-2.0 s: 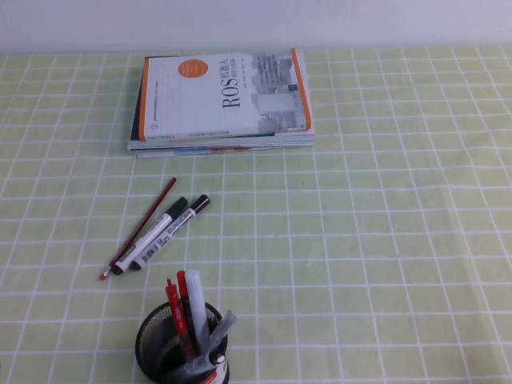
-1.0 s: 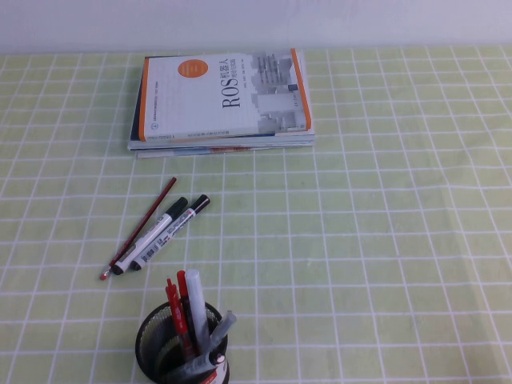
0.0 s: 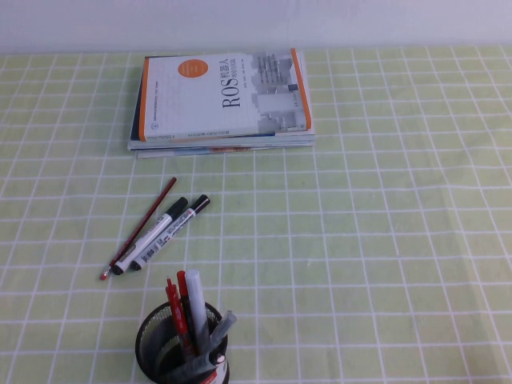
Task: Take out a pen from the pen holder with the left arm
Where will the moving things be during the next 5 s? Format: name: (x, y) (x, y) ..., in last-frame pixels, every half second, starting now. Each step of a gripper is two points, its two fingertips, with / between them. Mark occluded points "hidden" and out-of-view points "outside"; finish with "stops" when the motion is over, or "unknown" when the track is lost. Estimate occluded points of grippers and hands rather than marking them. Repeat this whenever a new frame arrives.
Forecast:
white marker with black cap: (192, 369) (192, 369) (192, 369) (192, 369) (192, 369) (192, 369) (192, 369) (192, 369) (194, 370) (199, 350) (204, 315)
robot's left gripper: outside (35, 268)/(35, 268) (101, 256)/(101, 256) (202, 325)/(203, 326) (194, 322)/(232, 378) (221, 315)/(258, 372) (228, 320)/(258, 366) (226, 330)/(251, 370) (224, 332)/(241, 358) (233, 337)/(239, 346) (227, 310)/(234, 319)

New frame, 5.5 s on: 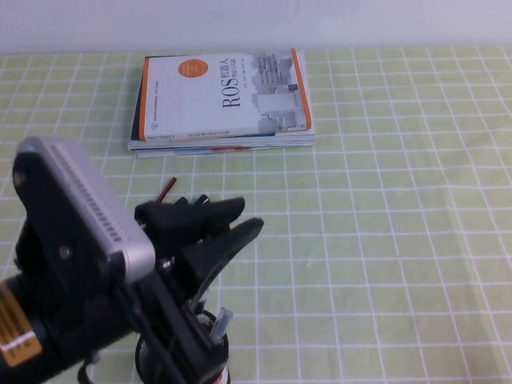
white marker with black cap: (210, 280) (194, 204) (156, 187) (172, 203) (185, 220) (195, 230) (203, 235) stops
robot's left gripper: (239, 215)/(248, 225) (234, 115)/(242, 120) (198, 124)/(205, 128) (213, 160)/(219, 164) (227, 186)/(232, 189) (229, 203)/(234, 206) (225, 182)/(242, 196) (164, 140)/(165, 140) (32, 220)/(33, 220) (2, 267)/(2, 267) outside

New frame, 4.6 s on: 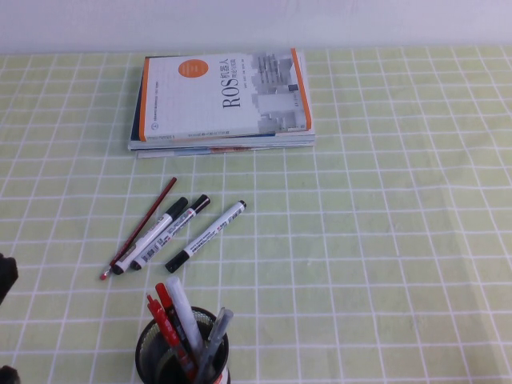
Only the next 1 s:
robot's left gripper: (1, 265)/(2, 265) outside outside

